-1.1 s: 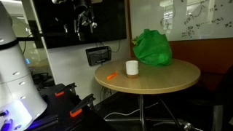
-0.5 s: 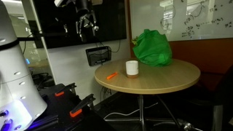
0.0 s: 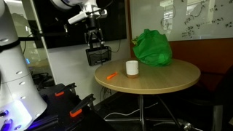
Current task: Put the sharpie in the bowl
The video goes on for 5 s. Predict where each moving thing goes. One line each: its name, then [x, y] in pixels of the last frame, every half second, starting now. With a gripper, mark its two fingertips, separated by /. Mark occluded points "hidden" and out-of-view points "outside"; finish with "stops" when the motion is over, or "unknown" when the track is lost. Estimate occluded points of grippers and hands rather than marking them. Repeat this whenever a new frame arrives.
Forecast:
orange marker: [112, 76] [112, 76] [112, 76] [111, 76] [111, 74] [111, 67] [107, 61] [107, 60] [111, 56] [116, 53] [123, 51]
gripper: [103, 49]/[93, 50] [110, 62]/[101, 61] [115, 71]/[106, 70] [116, 74]/[111, 74] [114, 74]/[112, 74] [113, 66]/[111, 66] [109, 61]/[107, 60] [108, 60]/[106, 60] [111, 56]/[109, 55] [117, 51]/[115, 51] [124, 50]/[121, 50]

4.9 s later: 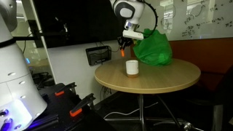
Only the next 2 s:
orange marker: [122, 51] [126, 54] [129, 58] [130, 63] [132, 65]
gripper: [123, 50]/[121, 50] [127, 51]/[125, 51] [130, 55]/[128, 55] [134, 59]/[129, 58] [138, 54]/[127, 54]

